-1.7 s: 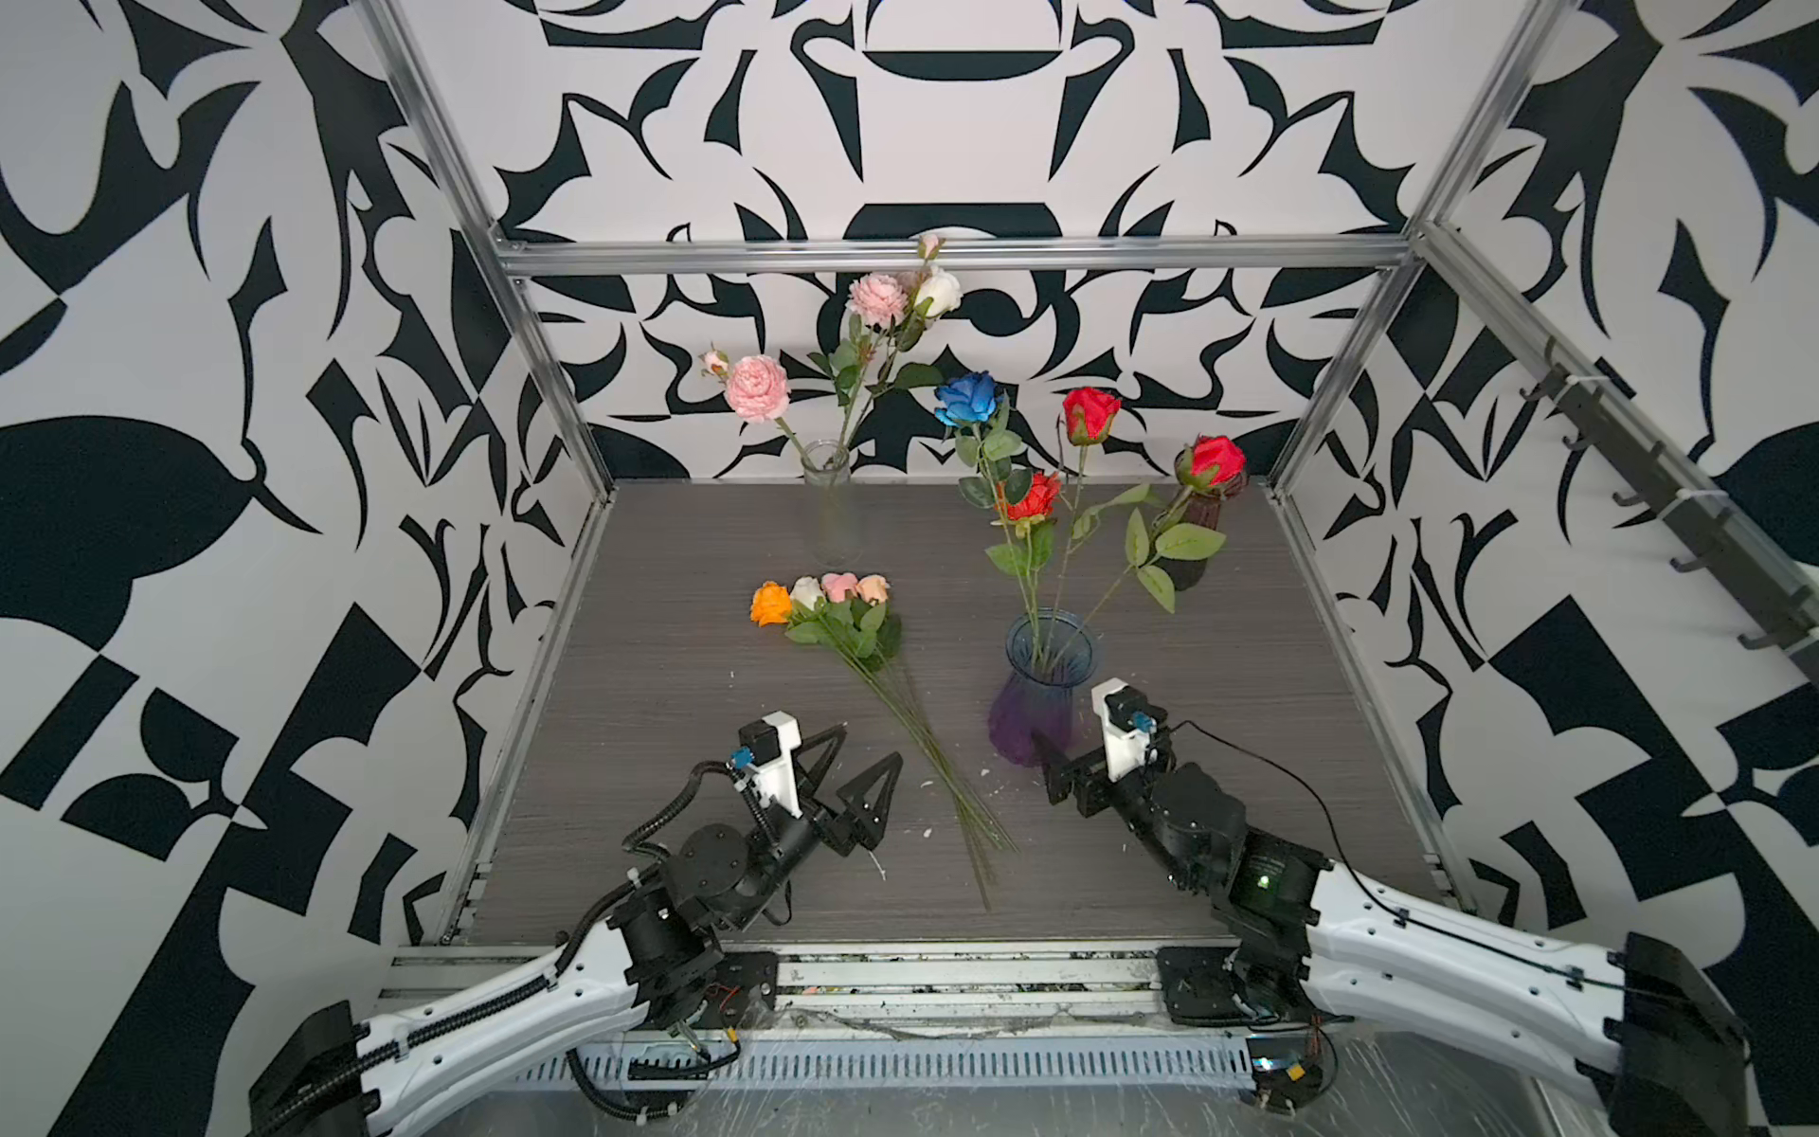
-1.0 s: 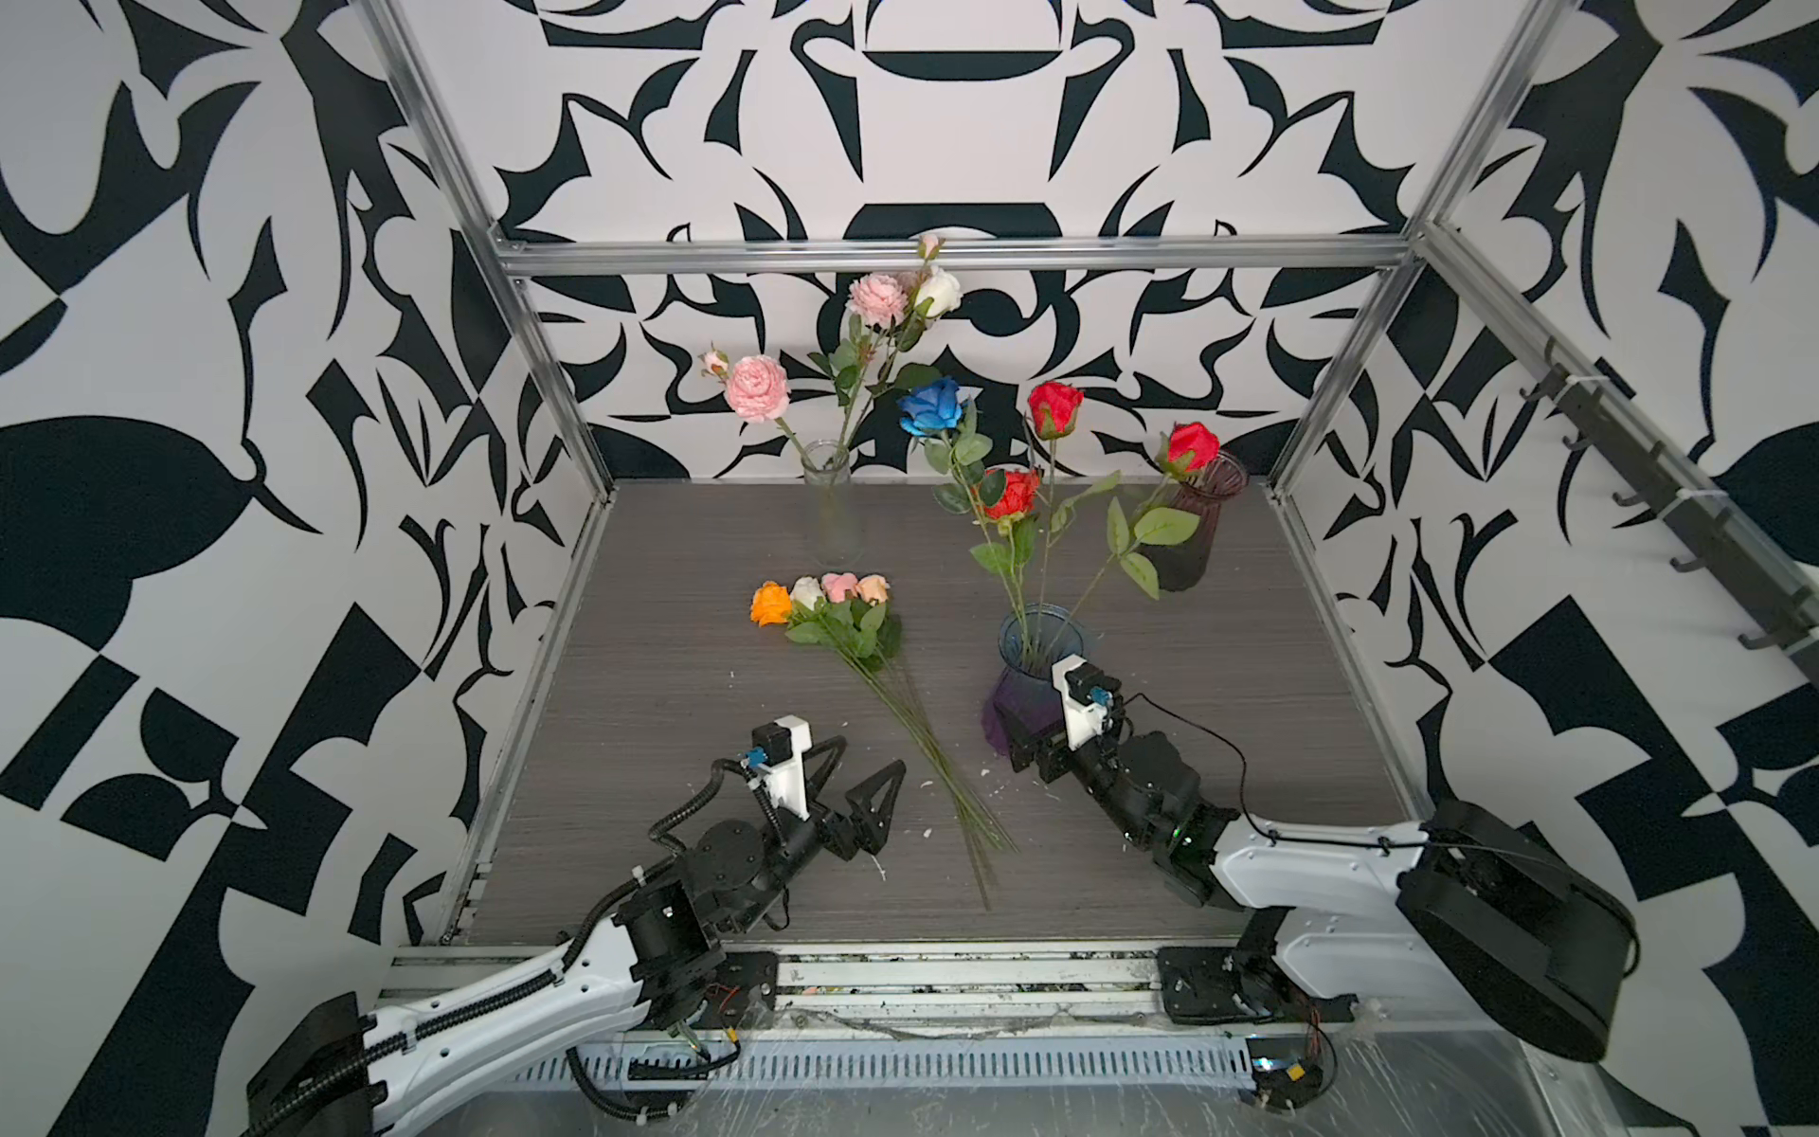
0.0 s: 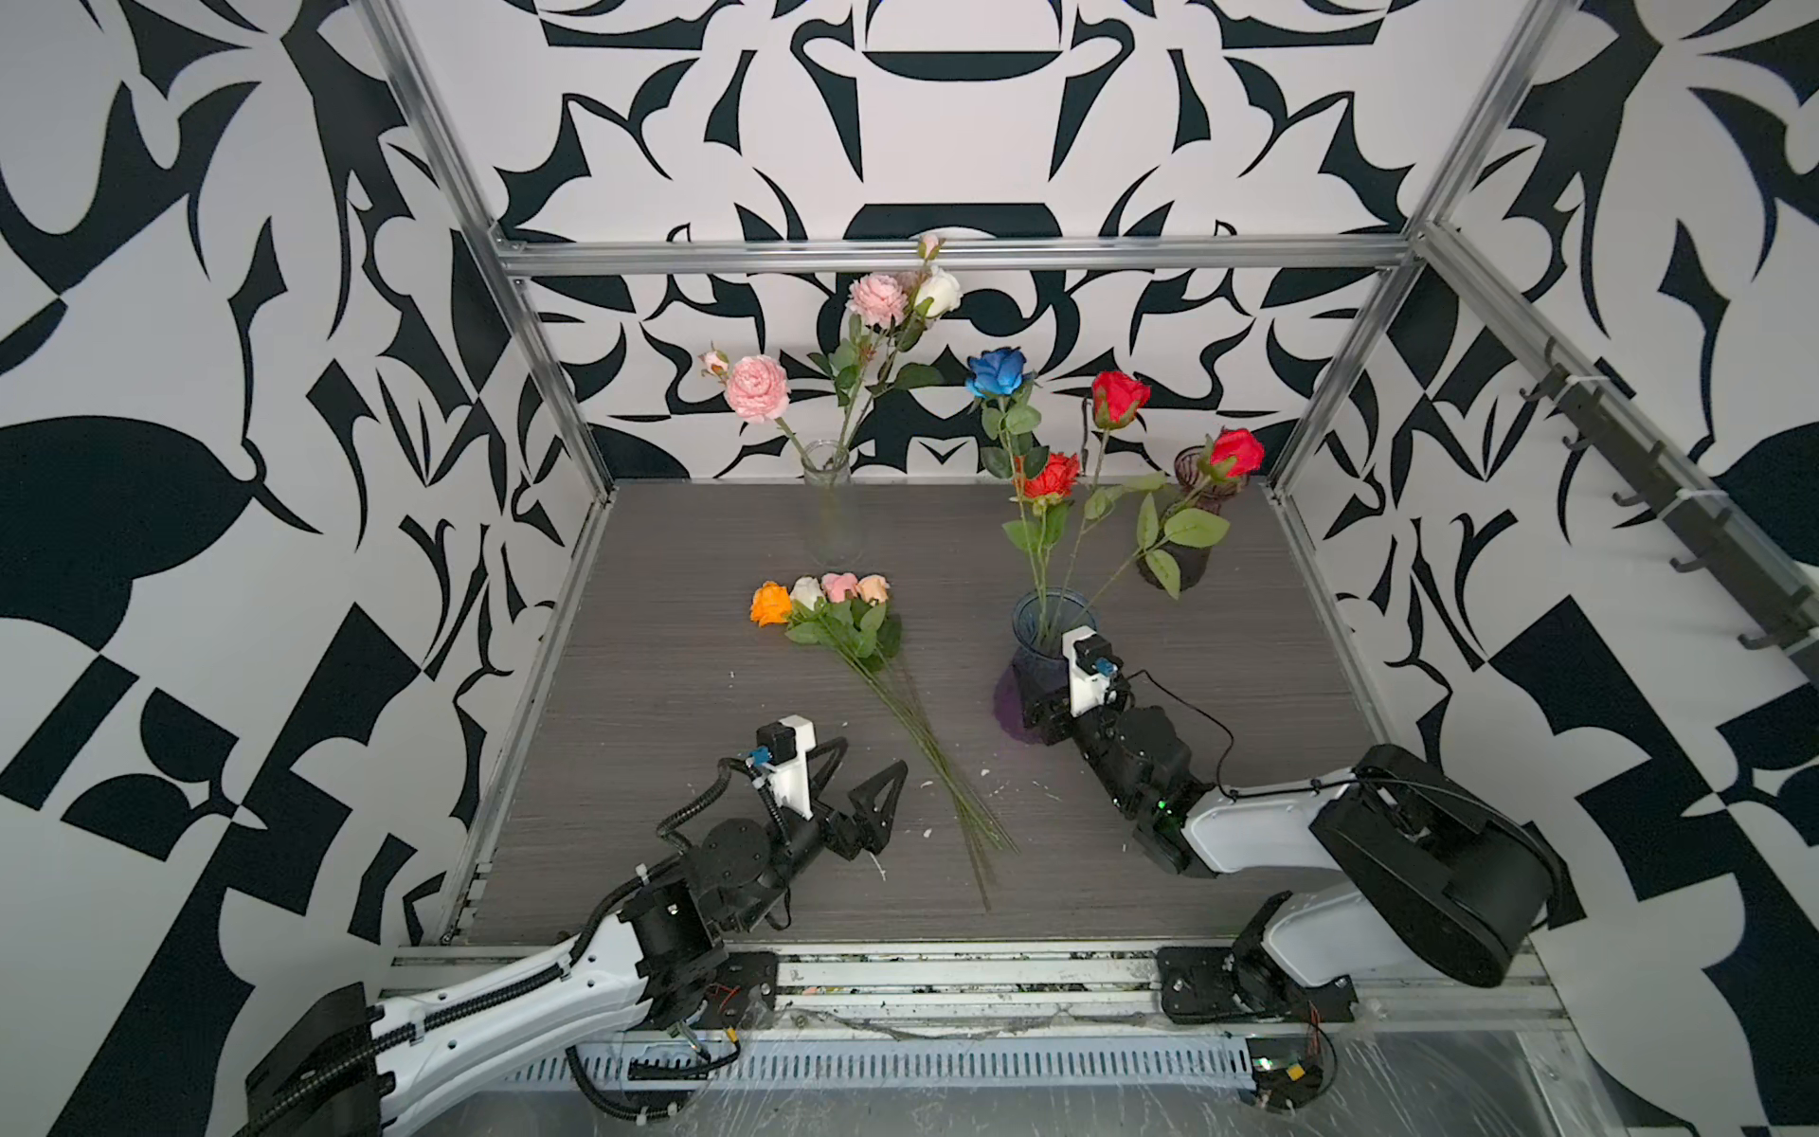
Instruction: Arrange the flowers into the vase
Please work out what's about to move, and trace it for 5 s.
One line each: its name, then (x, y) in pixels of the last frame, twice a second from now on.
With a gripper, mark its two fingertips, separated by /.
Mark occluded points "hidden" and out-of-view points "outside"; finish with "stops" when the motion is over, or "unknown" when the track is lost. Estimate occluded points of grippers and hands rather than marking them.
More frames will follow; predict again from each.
blue-purple glass vase of roses: (1043, 671) (1049, 607) (1044, 561) (1036, 529) (1053, 524) stops
robot's right gripper: (1017, 660)/(1071, 639) (1027, 596)/(1077, 581) (1019, 530)/(1063, 517) (1011, 517)/(1057, 501) (1032, 510)/(1078, 495) (1036, 511)/(1096, 491) (1034, 508)/(1093, 487) (1032, 504)/(1090, 482) (1036, 498)/(1096, 473) (1053, 525)/(1116, 502) (1212, 454)/(1268, 475)

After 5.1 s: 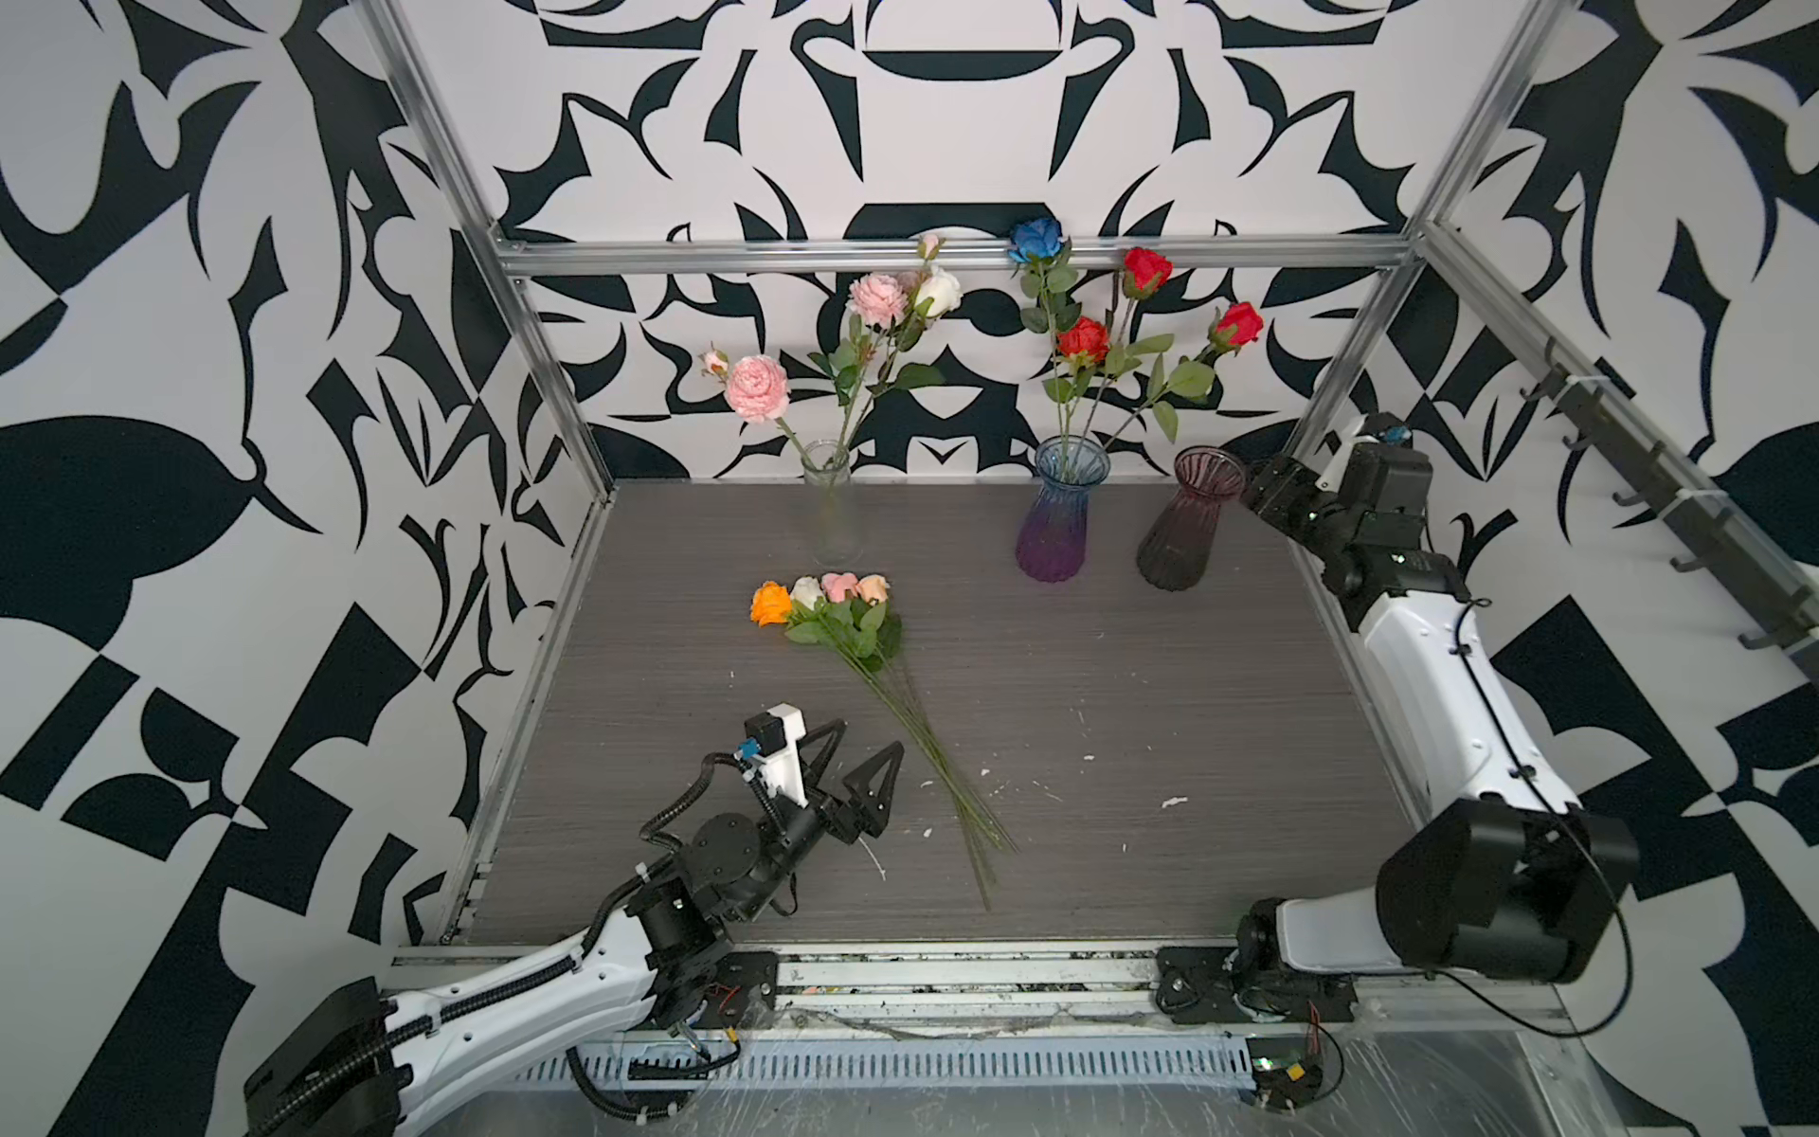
dark red glass vase: (1188, 520) (1188, 520) (1186, 523) (1177, 537) (1145, 611) (1023, 685) (1003, 696) (983, 707) (967, 717) stops
white rose: (884, 694) (884, 694) (884, 694) (884, 694) (884, 694) (884, 694) (867, 699) (849, 704) stops
peach rose: (918, 708) (918, 708) (918, 708) (918, 708) (918, 708) (918, 708) (899, 714) (879, 720) (864, 725) stops
pink rose: (901, 702) (901, 702) (901, 702) (901, 702) (901, 702) (901, 702) (884, 707) (867, 712) stops
orange rose: (864, 685) (864, 685) (864, 685) (864, 685) (864, 685) (864, 685) (849, 689) (834, 693) stops
robot's right gripper: (1246, 467)/(1296, 498) (1235, 474)/(1267, 507) (1222, 483)/(1238, 500) (1230, 509)/(1234, 514) (1201, 582)/(1206, 587) (1074, 654)/(1079, 657) (952, 674)/(958, 676) (1007, 656)/(1013, 658) (1009, 682)/(1014, 685) (1013, 686)/(1019, 688) (987, 653)/(1021, 672)

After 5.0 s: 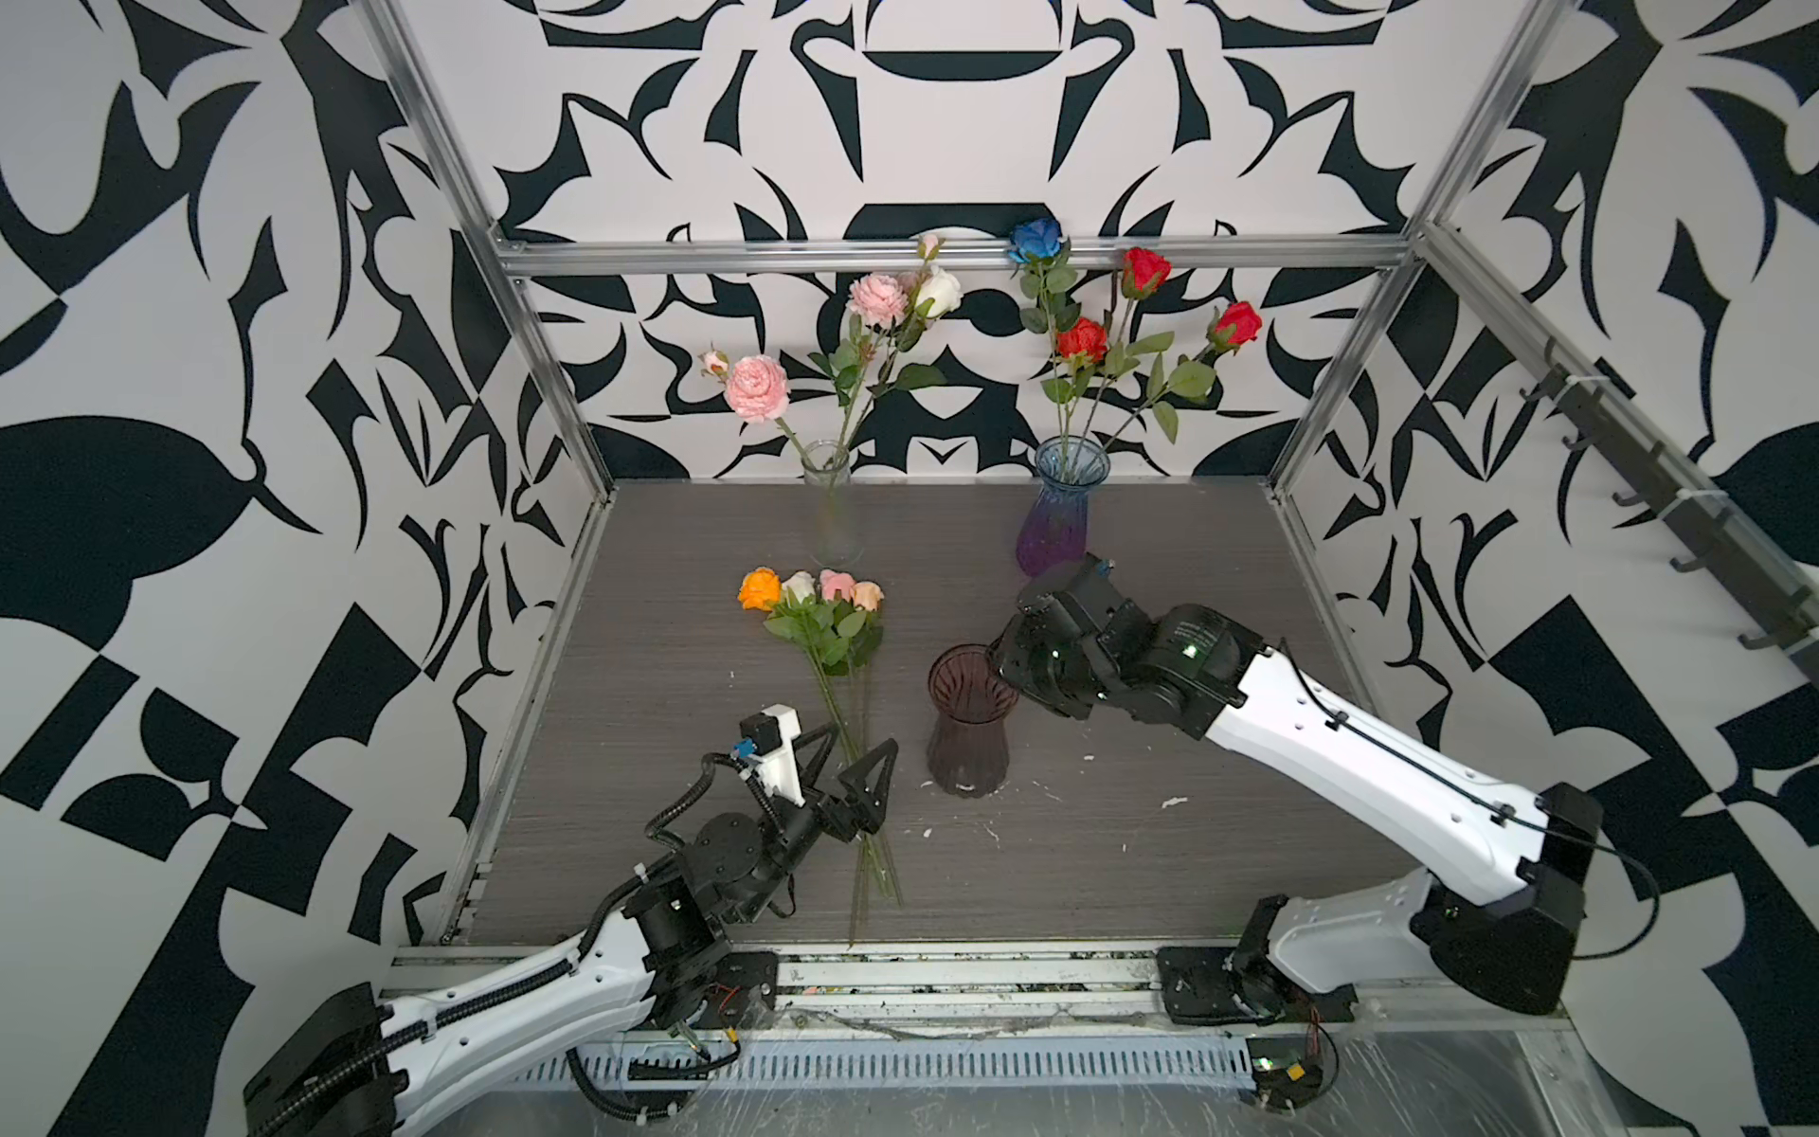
orange rose: (821, 696) (821, 696) (821, 696) (821, 696) (821, 696) (821, 696) (821, 696) (815, 692) (801, 709) (793, 722) (793, 722)
robot's left gripper: (837, 726)/(894, 743) (818, 737)/(875, 740) (762, 743)/(802, 699) (796, 693)/(818, 667) (805, 657)/(817, 643) (811, 656)/(818, 650) (808, 656)/(816, 650) (809, 653)/(811, 651) (767, 657)/(796, 639) (770, 697)/(799, 677) (785, 696)/(808, 679)
robot's right gripper: (987, 653)/(1021, 672) (1102, 602)/(1137, 620) (1120, 721)/(1165, 732) (1123, 716)/(1175, 737) (1120, 719)/(1166, 743) stops

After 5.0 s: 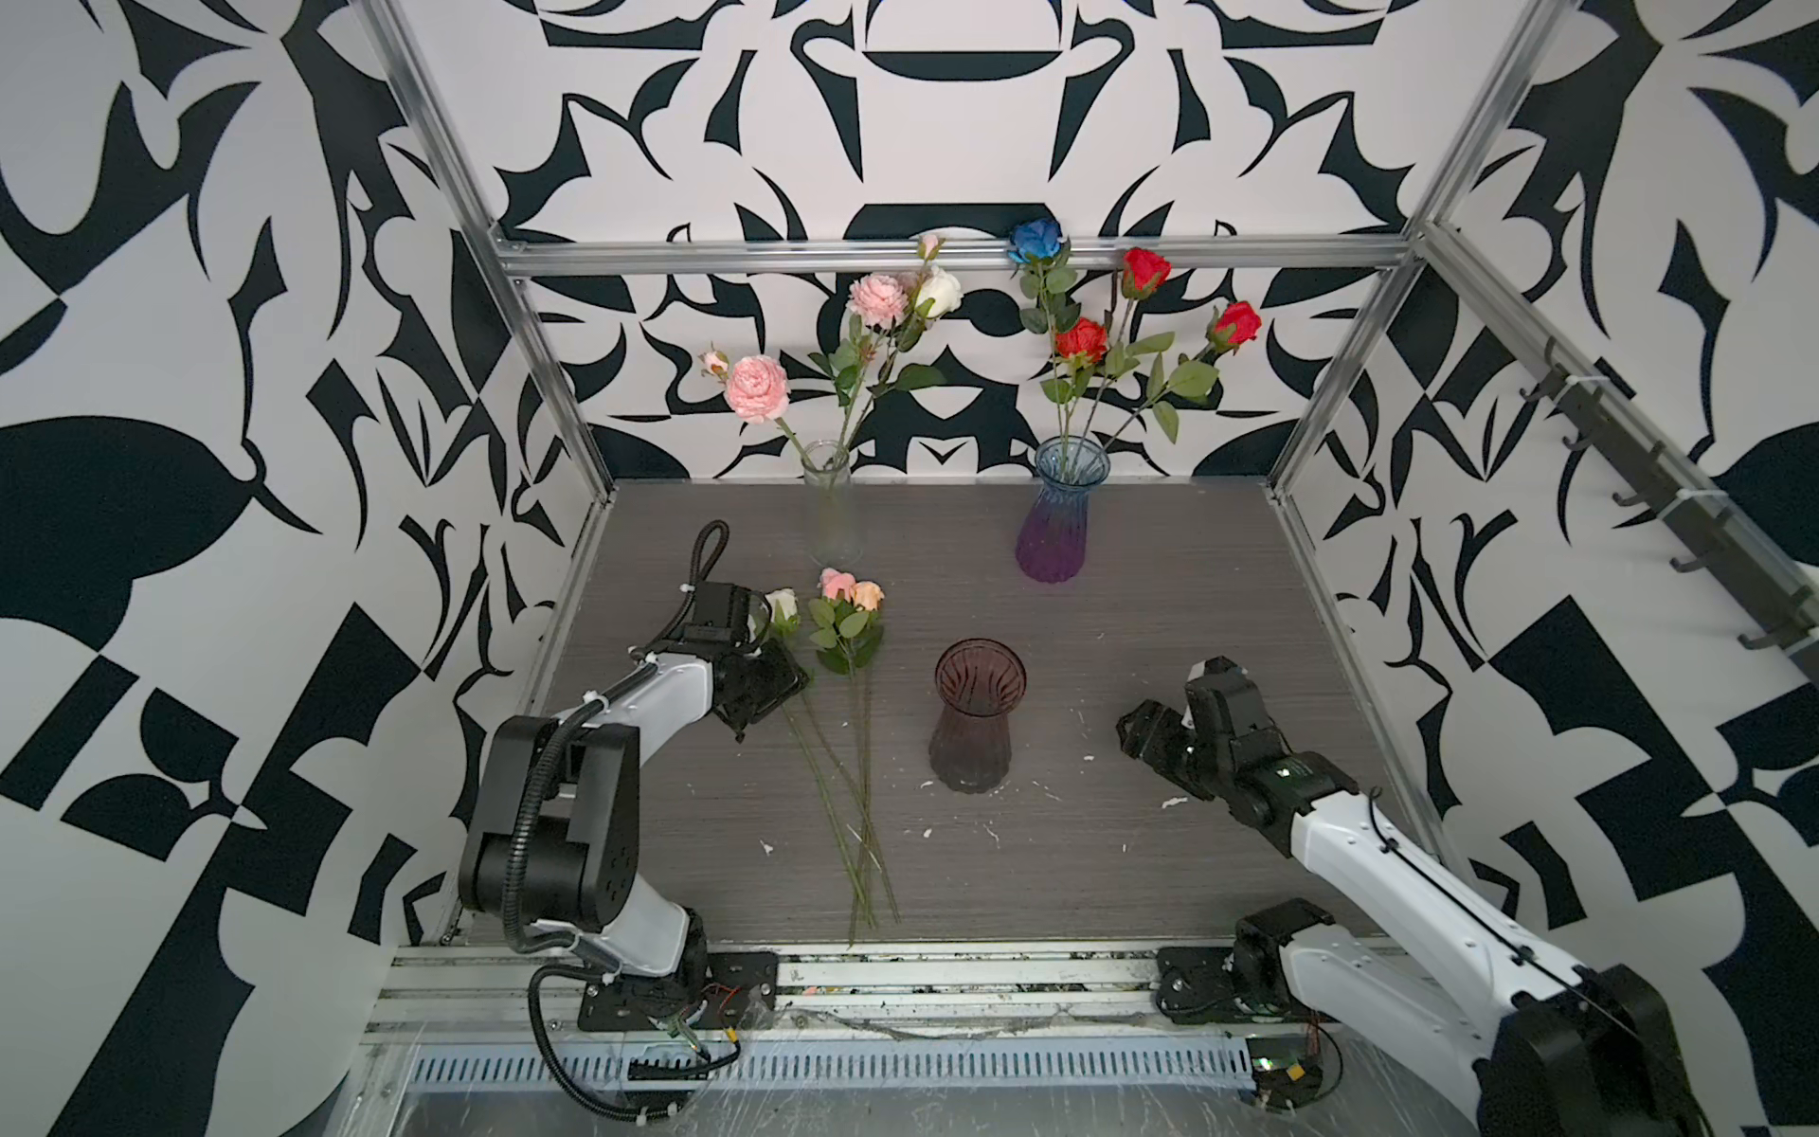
white rose: (821, 728) (821, 728) (821, 728) (812, 689) (771, 554) (819, 506) (964, 540) (1060, 591) stops
robot's left gripper: (785, 696)/(808, 679) (800, 689)/(824, 675) (805, 691)/(819, 683) (806, 657)/(808, 656) (743, 524)/(744, 523) (804, 487)/(805, 487) (948, 526)/(977, 538) (873, 575)/(954, 601) (802, 716)/(856, 703) (831, 733)/(869, 718) (851, 708)/(875, 699)

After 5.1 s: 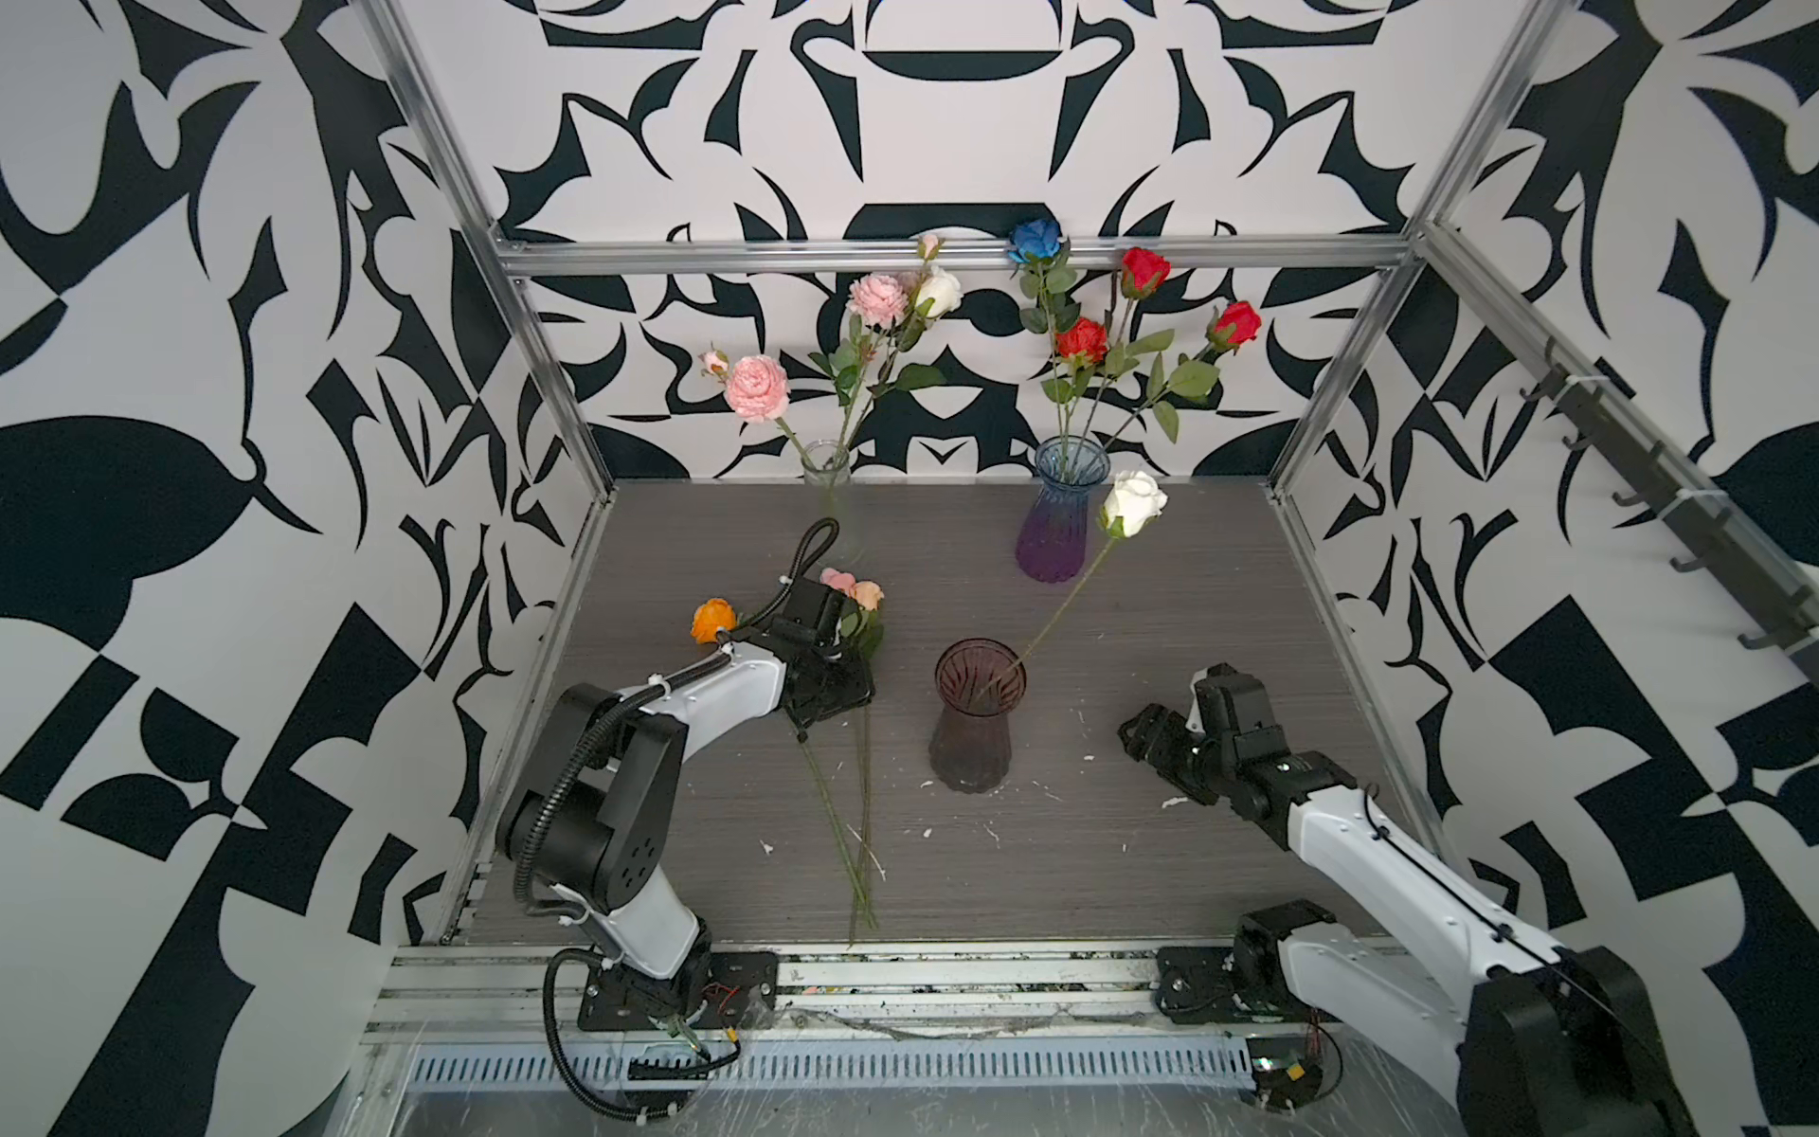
peach rose: (864, 725) (864, 725) (870, 728) (875, 728) (875, 728) (881, 654) (838, 597) (847, 460) (884, 497) (969, 568) (912, 592)
robot's left gripper: (853, 697)/(874, 690) (854, 678)/(873, 673) (858, 683)/(878, 679) (863, 679)/(886, 680) (878, 693)/(882, 693) (882, 620)/(886, 620) (845, 588)/(849, 588) (867, 460)/(870, 461) (898, 504)/(901, 506) (883, 564)/(950, 590) (828, 641)/(896, 645)

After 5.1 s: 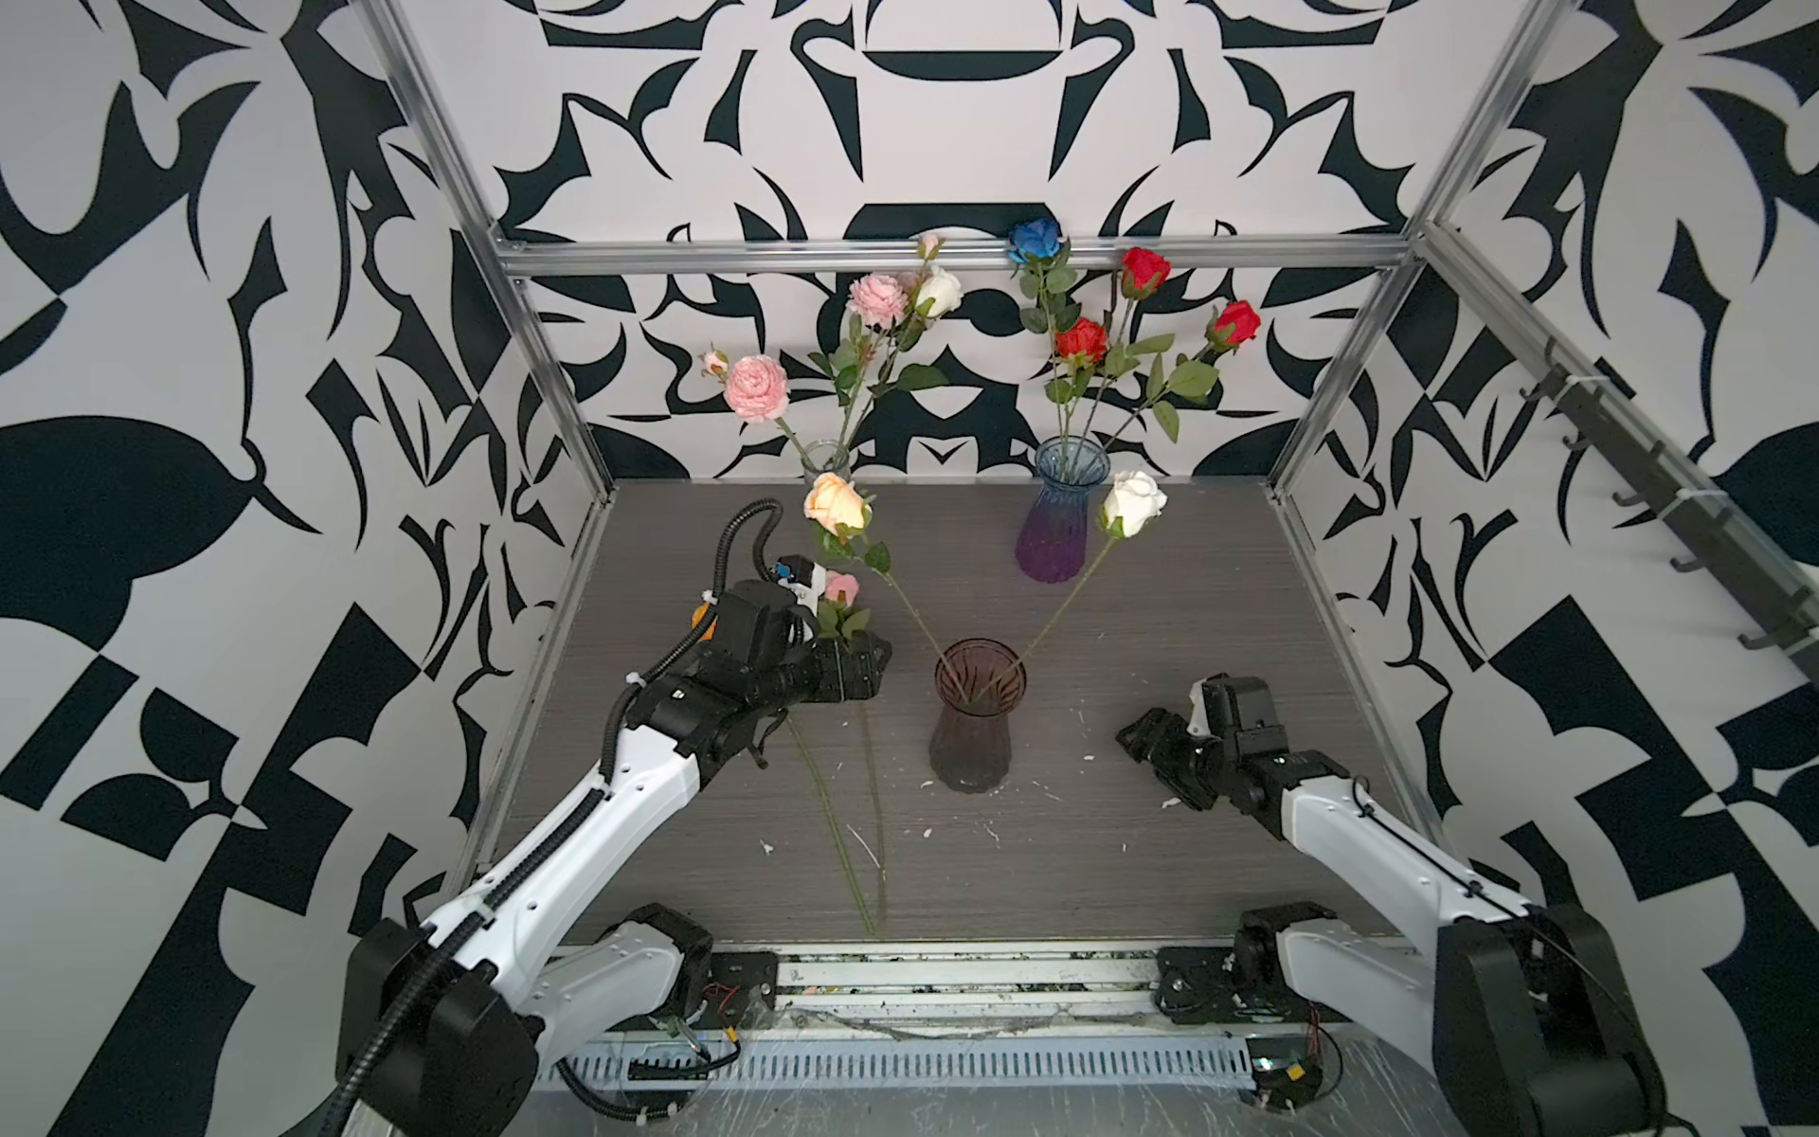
pink rose: (861, 719) (861, 719) (861, 719) (861, 719) (863, 721) (823, 654) (755, 540) (687, 426) (810, 414) (1060, 469) (1022, 524)
robot's left gripper: (822, 652)/(890, 651) (830, 711)/(882, 701) (839, 723)/(879, 709) (858, 713)/(883, 704) (865, 711)/(867, 710) (849, 720)/(851, 719) (787, 648)/(789, 648) (744, 524)/(745, 526) (1026, 520)/(1029, 523) (1046, 523)/(1048, 525) (1023, 552)/(1026, 553)

